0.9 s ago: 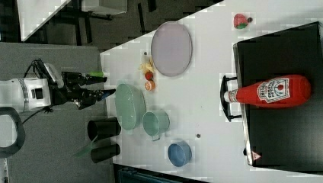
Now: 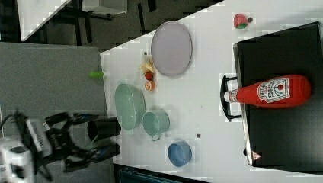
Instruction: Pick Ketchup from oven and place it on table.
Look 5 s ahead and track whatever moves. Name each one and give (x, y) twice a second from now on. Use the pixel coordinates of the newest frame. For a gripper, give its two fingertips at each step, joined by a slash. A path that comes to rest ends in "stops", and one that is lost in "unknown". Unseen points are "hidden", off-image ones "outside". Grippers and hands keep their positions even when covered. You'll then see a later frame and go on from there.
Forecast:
red ketchup bottle: (273, 92) (273, 92) (273, 92) (273, 92) (273, 95) (273, 97) (271, 95) (221, 95) (167, 95) (117, 95) (151, 103)
black two-finger gripper: (98, 116)/(111, 151) (170, 98)/(181, 134) (226, 89)/(234, 126) (265, 86)/(269, 124) (273, 85)/(274, 120) (281, 84)/(279, 117) (277, 79)/(276, 113) (225, 80)/(228, 109) (168, 82)/(176, 104) (115, 84)/(128, 99) (151, 93)/(162, 107)

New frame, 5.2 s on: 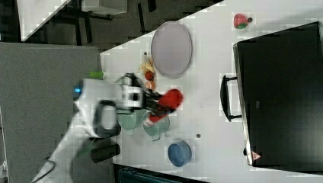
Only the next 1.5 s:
red ketchup bottle: (165, 106) (198, 110) (199, 112) (200, 112)
black two-finger gripper: (166, 97)/(175, 110) (194, 102)/(203, 118) (167, 89)/(178, 106) (152, 82)/(165, 99)

